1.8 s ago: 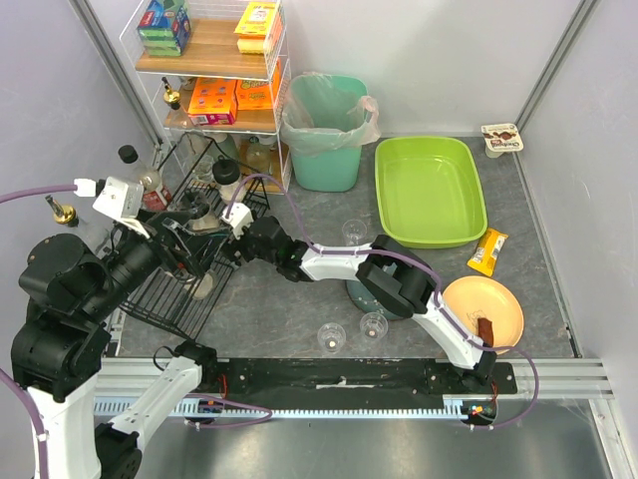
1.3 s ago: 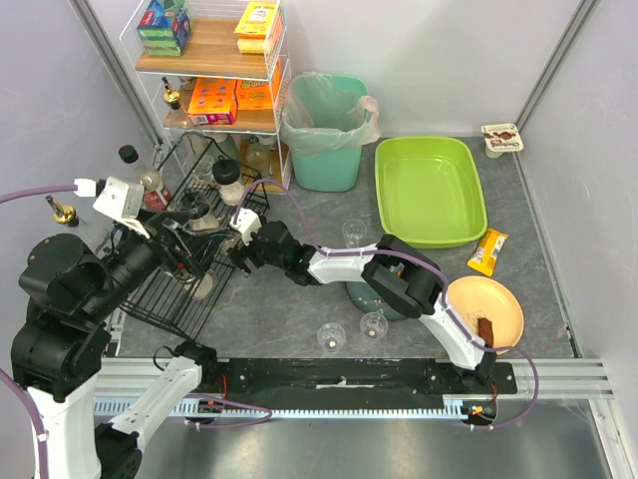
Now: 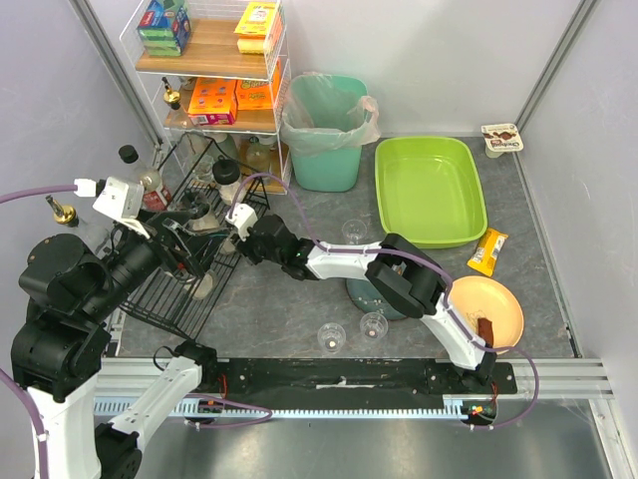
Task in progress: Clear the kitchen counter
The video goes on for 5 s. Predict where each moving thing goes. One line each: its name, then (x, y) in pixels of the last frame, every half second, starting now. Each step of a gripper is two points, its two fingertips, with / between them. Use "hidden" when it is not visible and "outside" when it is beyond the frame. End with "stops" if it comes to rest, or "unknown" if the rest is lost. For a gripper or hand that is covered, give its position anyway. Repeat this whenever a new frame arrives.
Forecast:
dark blue plate: (385, 282) (385, 282) (385, 282) (385, 282) (385, 282) (386, 282) (391, 282) (379, 280) (370, 266) (367, 242) (361, 201)
orange chicken wing: hidden (392, 287) (392, 287) (392, 287) (392, 287) (392, 288) (397, 289) (385, 288) (378, 273) (381, 247) (375, 205)
robot's left gripper: (192, 211)/(228, 226) (205, 216)/(238, 236) (249, 237)/(272, 254) (295, 257)/(316, 260) (323, 273)/(349, 270) (340, 289)/(351, 287) (360, 281)/(360, 281) (340, 278)/(340, 278) (337, 264)/(337, 264) (332, 244)/(332, 244) (323, 209)/(323, 209)
robot's right gripper: (237, 249)/(244, 240) (258, 260)/(275, 242) (330, 254)/(363, 242) (376, 258)/(412, 255) (383, 261)/(419, 259) (383, 266)/(418, 264) (384, 268)/(418, 267) (379, 273)/(414, 271) (379, 270)/(413, 269) (386, 253)/(420, 255) (395, 220)/(428, 226)

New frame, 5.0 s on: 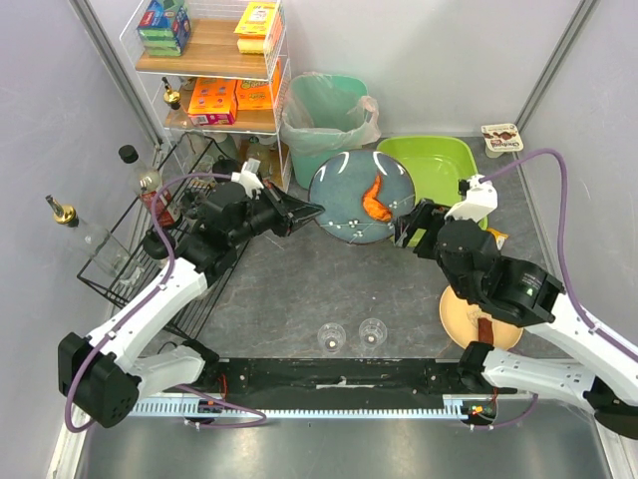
dark blue plate: (361, 197) (352, 194) (350, 191) (348, 189) (351, 171) (356, 139) (347, 98) (346, 92) (341, 82) (364, 101) (414, 147)
orange chicken wing: (375, 201) (366, 198) (364, 195) (362, 193) (364, 175) (368, 143) (356, 101) (354, 97) hidden hidden hidden
robot's left gripper: (322, 208)/(322, 208) (313, 207)/(313, 207) (309, 204)/(309, 204) (310, 203)/(311, 202) (281, 198)/(298, 181) (249, 204)/(275, 198) (247, 209)/(275, 207) (246, 219)/(274, 219) (243, 221)/(272, 223) (244, 221)/(274, 224) (256, 217)/(284, 223)
robot's right gripper: (395, 217)/(427, 224) (387, 185)/(417, 194) (380, 190)/(393, 196) (382, 187)/(382, 187) (383, 191)/(383, 191) (388, 142)/(388, 142) (376, 98)/(376, 98) (373, 95)/(373, 95) (360, 73)/(360, 73) (387, 55)/(387, 55) (503, 110)/(503, 110)

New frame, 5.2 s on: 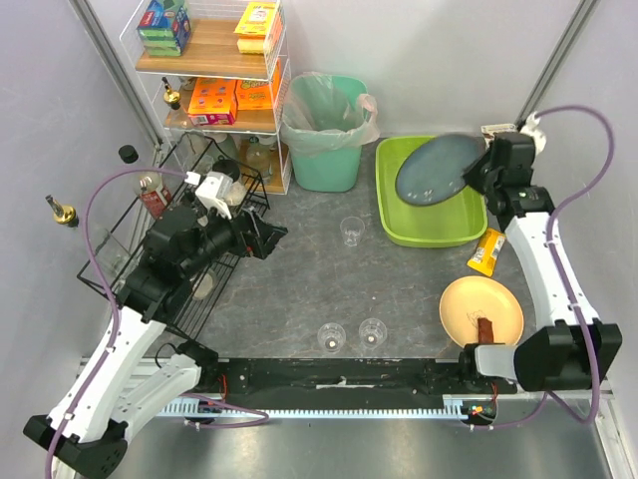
dark blue plate: (439, 171) (425, 183) (419, 187) stops
light orange plate: (481, 314) (481, 314) (481, 314) (481, 314) (481, 314) (481, 314) (481, 314) (481, 314) (480, 315) (457, 311) (404, 289)
brown piece of meat: (485, 331) (485, 331) (485, 331) (485, 331) (485, 331) (485, 331) (485, 331) (485, 331) (480, 334) (455, 333) (403, 310)
robot's left gripper: (257, 221)/(285, 228) (264, 231)/(291, 239) (268, 233)/(294, 241) (270, 234)/(296, 241) (271, 236)/(297, 243) (307, 251)/(328, 256) (389, 277)/(414, 281) (425, 306)/(448, 308) (442, 308)/(446, 308) (416, 304)/(416, 304) (366, 280)/(366, 280)
robot's right gripper: (469, 169)/(469, 169) (450, 193)/(450, 193) (440, 198)/(440, 198) (435, 190)/(437, 198) (430, 184)/(447, 209) (456, 167)/(486, 187) (457, 213)/(487, 229) (468, 247)/(498, 264) (466, 263)/(496, 279) (462, 269)/(491, 286) (451, 274)/(481, 291)

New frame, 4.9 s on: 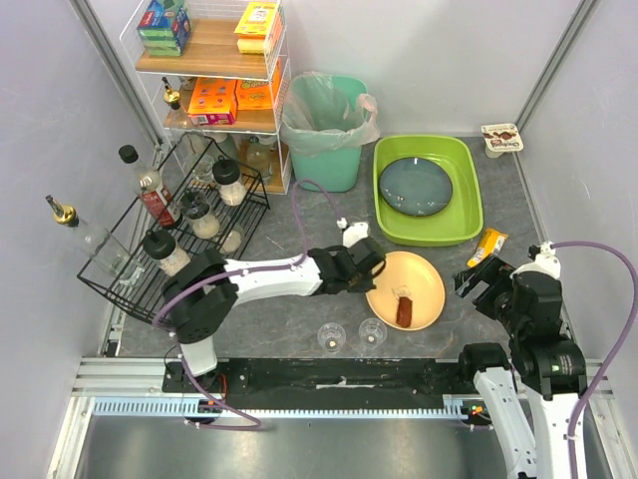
light orange plate: (405, 290) (398, 274) (395, 259) (393, 244) (393, 188) (373, 129) (352, 71) (336, 62) (339, 50) (428, 55) (443, 138)
brown piece of meat: (404, 311) (396, 298) (392, 283) (389, 268) (386, 211) (365, 152) (344, 94) (327, 99) (317, 111) hidden hidden
robot's left gripper: (369, 283)/(369, 283) (358, 265)/(358, 265) (350, 263)/(350, 263) (332, 253)/(358, 252) (277, 233)/(307, 234) (257, 236)/(290, 244) (260, 239)/(293, 251) (259, 239)/(292, 251) (260, 239)/(293, 251) (256, 239)/(290, 252) (262, 243)/(294, 257)
robot's right gripper: (453, 274)/(482, 291) (419, 278)/(443, 287) (411, 275)/(417, 279) (412, 270)/(413, 272) (417, 202)/(419, 204) (406, 96)/(408, 99) (375, 76)/(377, 78) (362, 62)/(366, 62) (356, 62)/(360, 62) (447, 52)/(452, 53) (459, 178)/(463, 179)

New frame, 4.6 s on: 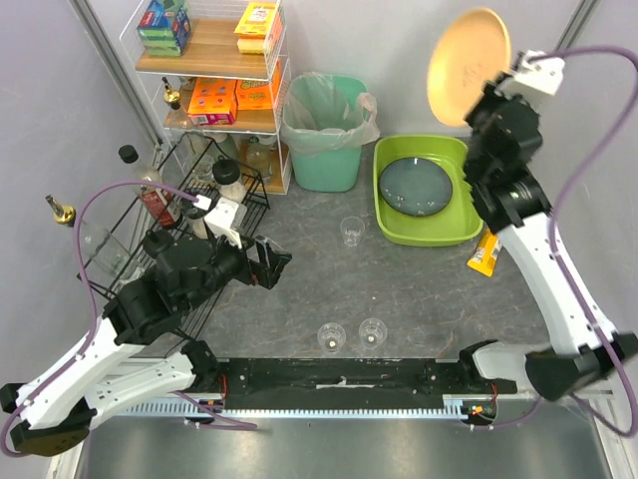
light orange plate: (469, 67) (432, 167) (419, 184) stops
clear drinking glass: (331, 337) (331, 337) (331, 337) (331, 337) (331, 337) (331, 337) (331, 337) (331, 337) (334, 327) (340, 307) (346, 284)
robot's left gripper: (257, 240)/(290, 254) (264, 244)/(296, 258) (268, 245)/(299, 258) (268, 246)/(299, 259) (271, 248)/(301, 262) (270, 248)/(301, 262) (276, 252)/(306, 267) (302, 313)/(325, 330) (308, 331)/(325, 339) (322, 329)/(322, 329) (336, 275)/(336, 275)
robot's right gripper: (489, 83)/(494, 85) (450, 194)/(453, 196) (435, 196)/(436, 198) (433, 197)/(434, 199) (428, 194)/(437, 204) (434, 191)/(456, 207) (435, 186)/(465, 195) (409, 222)/(439, 223) (405, 242)/(434, 244) (403, 251)/(431, 252) (386, 256)/(403, 255)

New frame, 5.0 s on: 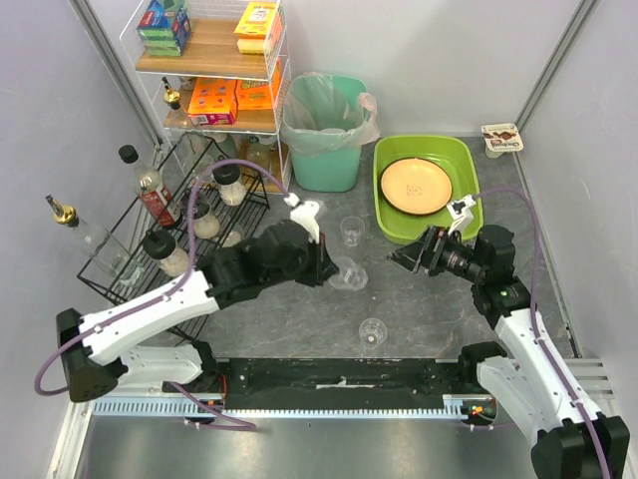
clear drinking glass: (347, 274) (362, 229) (391, 222) (387, 219) (384, 208) (403, 200) (402, 214) (397, 219) stops
robot's left gripper: (336, 270)/(336, 270) (348, 224)/(348, 224) (381, 216)/(381, 216) (376, 213)/(384, 215) (319, 213)/(343, 213) (290, 238)/(318, 242) (290, 248)/(318, 254) (290, 250)/(317, 256) (289, 251)/(318, 257) (302, 286)/(329, 296) (339, 323)/(359, 328)
robot's right gripper: (386, 255)/(402, 254) (397, 230)/(396, 225) (401, 220)/(396, 214) (399, 214)/(397, 212) (392, 199)/(399, 202) (407, 187)/(423, 189) (396, 211)/(412, 211) (390, 217)/(406, 215) (385, 210)/(417, 208) (391, 222)/(423, 219) (393, 254)/(423, 252)

